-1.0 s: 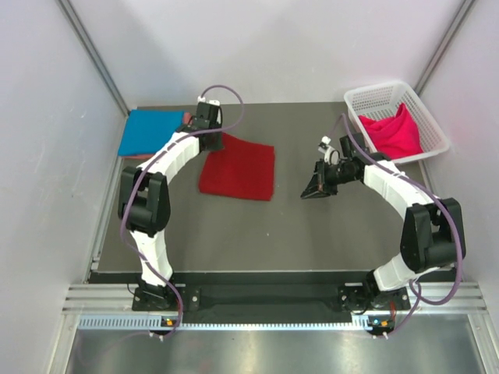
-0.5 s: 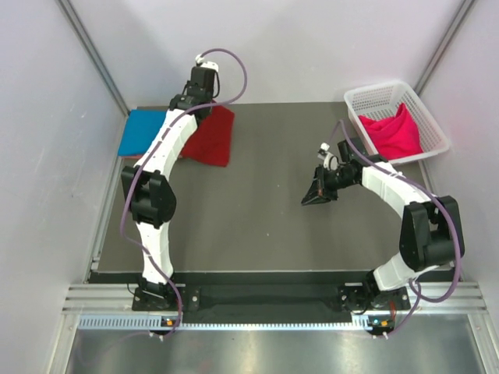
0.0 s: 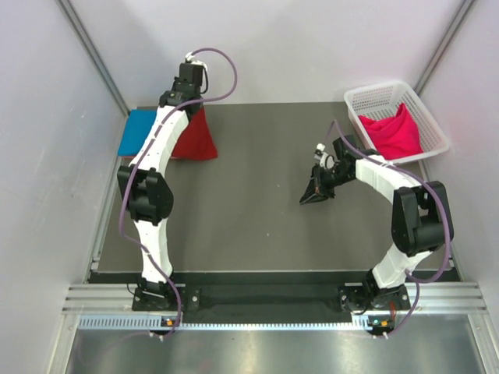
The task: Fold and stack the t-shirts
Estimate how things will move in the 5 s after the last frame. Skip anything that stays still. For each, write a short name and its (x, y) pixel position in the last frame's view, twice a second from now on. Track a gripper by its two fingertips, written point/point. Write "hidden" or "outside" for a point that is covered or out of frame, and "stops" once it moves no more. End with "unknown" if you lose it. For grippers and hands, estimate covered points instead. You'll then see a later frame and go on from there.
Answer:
dark red folded t-shirt: (189, 135) (183, 135) (177, 133) (171, 130) (168, 129) (166, 131) (162, 132) (159, 132) (155, 132) stops
robot's left gripper: (175, 105)/(175, 105) (167, 107)/(167, 107) (158, 104)/(158, 104) (154, 101)/(154, 101) (151, 98)/(151, 98) (154, 103)/(154, 103) (147, 102)/(147, 102) (141, 105)/(141, 105) (139, 105)/(139, 105) (130, 109)/(130, 109) (131, 113)/(131, 113)
robot's right gripper: (300, 203)/(300, 203) (300, 204)/(300, 204) (300, 204)/(300, 204) (300, 204)/(300, 204) (300, 204)/(300, 205) (300, 206)/(300, 206) (298, 205)/(299, 205) (299, 208)/(299, 208) (299, 211)/(300, 211) stops

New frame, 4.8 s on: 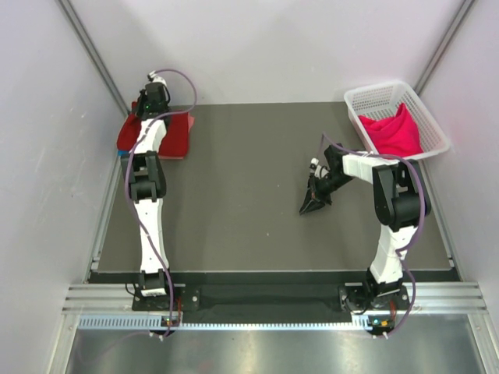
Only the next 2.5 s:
robot's left gripper: (133, 112)/(133, 112) (116, 106)/(135, 106) (178, 94)/(201, 96) (200, 123)/(219, 120) (219, 187)/(233, 179) (214, 225)/(220, 216)
robot's right gripper: (300, 213)/(300, 214) (300, 214)/(301, 214) (304, 201)/(304, 201) (312, 210)/(313, 210) (317, 219)/(321, 220) (312, 232)/(328, 238)

